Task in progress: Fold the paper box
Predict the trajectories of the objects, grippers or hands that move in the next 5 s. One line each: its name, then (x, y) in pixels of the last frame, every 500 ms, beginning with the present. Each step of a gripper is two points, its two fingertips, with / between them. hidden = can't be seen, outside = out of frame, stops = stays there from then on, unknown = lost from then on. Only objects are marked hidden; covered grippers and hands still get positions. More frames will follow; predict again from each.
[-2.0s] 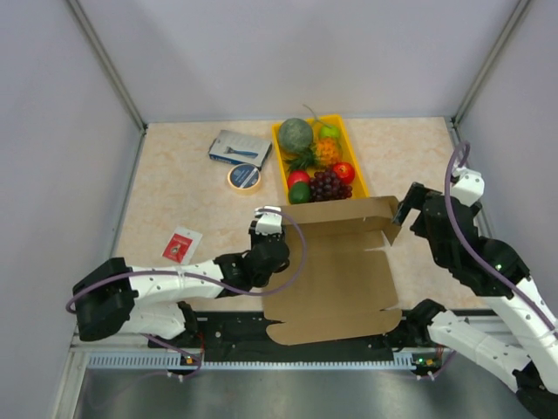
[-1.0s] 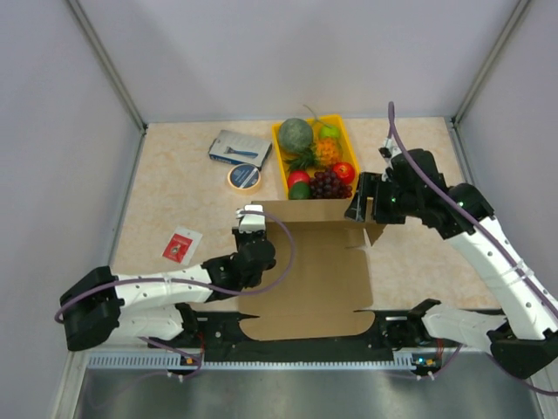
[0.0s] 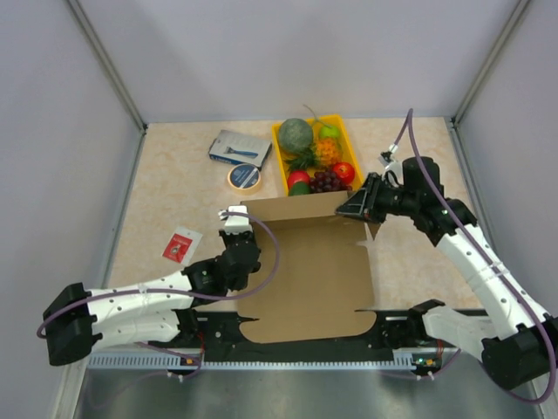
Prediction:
brown cardboard box: (306, 266) (301, 271) (307, 257) (306, 253) (306, 249) (308, 245) (309, 244) (312, 250) (307, 253) (301, 259) (295, 265)
robot's left gripper: (247, 223)/(247, 223) (244, 225)/(245, 225) (241, 217)/(241, 217) (238, 217)/(238, 217) (236, 214)/(236, 214) (238, 211)/(239, 211) (238, 211)/(238, 211) (244, 213)/(244, 213) (243, 212)/(243, 212) (243, 218)/(243, 218) (234, 221)/(234, 221)
robot's right gripper: (337, 210)/(340, 211) (340, 207)/(360, 214) (362, 228)/(375, 227) (364, 213)/(384, 215) (367, 223)/(390, 228) (360, 220)/(370, 221) (359, 210)/(366, 210) (350, 215)/(359, 214) (336, 223)/(345, 222) (329, 238)/(350, 236) (352, 235)/(379, 230)

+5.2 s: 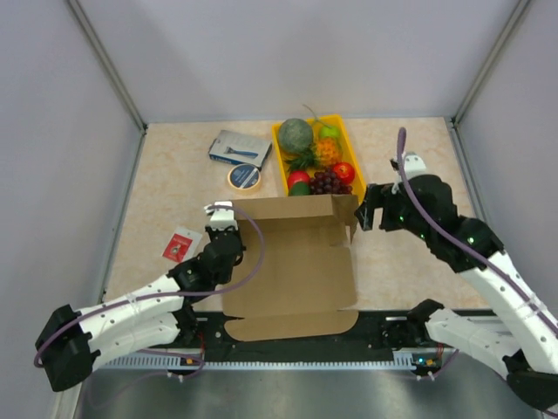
brown cardboard box: (292, 267) (293, 269) (293, 270) (294, 272) (294, 273) (294, 273) (292, 272) (294, 274) (295, 273) (297, 272) (304, 272)
robot's left gripper: (234, 222)/(234, 222) (237, 223)/(237, 223) (238, 224)/(239, 224) (242, 225)/(242, 225) (244, 225)/(245, 225) (244, 227)/(244, 227) (240, 227)/(241, 227) (246, 226)/(246, 226) (247, 226)/(247, 226) (244, 225)/(244, 225) (238, 229)/(255, 230)
robot's right gripper: (357, 211)/(385, 207) (350, 216)/(372, 205) (347, 211)/(355, 205) (343, 217)/(344, 217) (338, 231)/(355, 227) (329, 240)/(344, 228) (316, 246)/(330, 230) (329, 234)/(344, 223) (330, 227)/(342, 221) (338, 217)/(339, 217) (339, 212)/(339, 212)

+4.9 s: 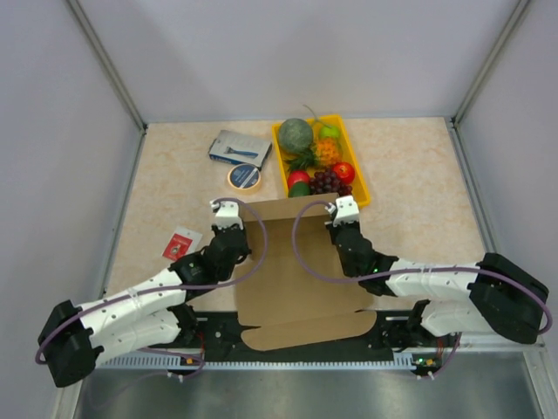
brown cardboard box: (299, 271) (319, 274) (320, 279) (323, 283) (324, 286) (324, 286) (323, 287) (323, 287) (322, 286) stops
robot's left gripper: (243, 229)/(244, 229) (239, 228)/(265, 235) (261, 237)/(282, 253) (275, 240)/(288, 252) (274, 238)/(287, 249) (273, 240)/(286, 250) (272, 241)/(286, 251) (272, 240)/(286, 250) (272, 240)/(286, 250) (272, 241)/(285, 250) (265, 240)/(280, 248)
robot's right gripper: (339, 212)/(339, 212) (348, 212)/(348, 211) (341, 220)/(341, 220) (345, 221)/(346, 220) (344, 215)/(351, 214) (347, 217)/(348, 217) (350, 210)/(363, 209) (342, 213)/(353, 211) (344, 214)/(349, 213) (343, 214)/(346, 213) (341, 212)/(341, 212)

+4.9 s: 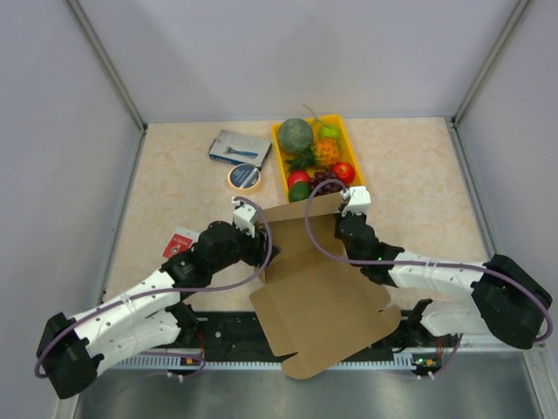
brown cardboard box: (317, 285) (321, 287) (320, 284) (318, 279) (310, 273) (299, 268) (301, 275) (303, 282) (303, 285) (301, 288) (292, 285)
robot's left gripper: (265, 240)/(280, 249) (271, 241)/(285, 250) (269, 241)/(283, 250) (263, 239)/(278, 245) (250, 240)/(265, 243) (234, 238)/(249, 240) (228, 239)/(243, 239) (230, 246)/(254, 250) (227, 227)/(246, 234) (267, 232)/(282, 243) (268, 232)/(284, 245)
robot's right gripper: (340, 211)/(341, 211) (348, 216)/(348, 216) (342, 215)/(345, 214) (340, 229)/(365, 223) (346, 256)/(374, 255) (351, 293)/(378, 300) (348, 294)/(373, 303) (348, 284)/(374, 290) (355, 279)/(383, 285) (377, 278)/(394, 287) (368, 282)/(373, 284)

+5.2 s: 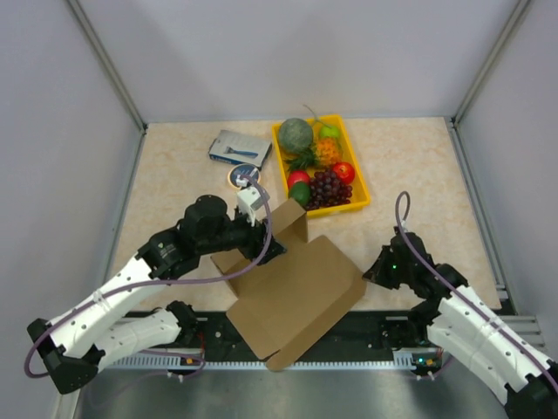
brown cardboard box: (289, 284) (275, 265) (270, 260) (269, 258) (269, 254) (276, 242) (284, 229) (263, 220) (251, 233) (244, 248) (273, 248)
robot's left gripper: (273, 235)/(286, 248) (313, 257)/(325, 282) (321, 271)/(333, 293) (312, 260)/(325, 281) (312, 264)/(314, 267) (278, 228)/(278, 228) (286, 190)/(286, 190) (236, 174)/(236, 174) (222, 178)/(222, 178) (211, 191)/(228, 175) (174, 223)/(201, 218)
robot's right gripper: (364, 276)/(364, 276) (349, 242)/(349, 242) (354, 247)/(354, 247) (354, 241)/(354, 241) (348, 232)/(374, 237) (353, 197)/(380, 196) (316, 254)/(339, 236) (286, 273)/(310, 243) (271, 244)/(290, 227) (272, 232)/(272, 232) (322, 233)/(322, 233)

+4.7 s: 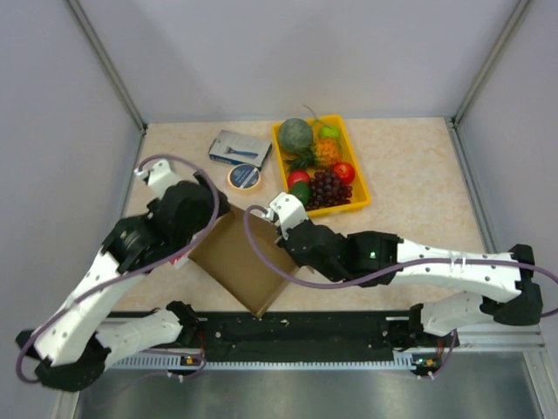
brown cardboard box: (244, 256) (299, 242) (295, 232) (290, 236) (287, 236) (285, 232) (283, 229) (293, 228) (301, 230) (302, 232) (309, 237)
small red and white packet: (181, 248) hidden (181, 248) (181, 248) (185, 251) (192, 256) (199, 262) stops
robot's left gripper: (192, 214)/(221, 195) (192, 236)/(221, 231) (194, 246)/(220, 229) (182, 254)/(201, 238) (187, 252)/(201, 241) (193, 250)/(193, 250) (205, 242)/(205, 242) (202, 259)/(216, 246) (200, 277)/(210, 252) (193, 247)/(211, 236) (199, 257)/(220, 258)
robot's right gripper: (288, 236)/(288, 236) (343, 234)/(343, 234) (344, 220)/(344, 220) (333, 225)/(333, 225) (333, 228)/(333, 228) (336, 227)/(336, 227) (328, 217)/(328, 217) (333, 213)/(333, 213) (351, 220)/(351, 220) (349, 222)/(349, 222) (363, 223)/(363, 223)

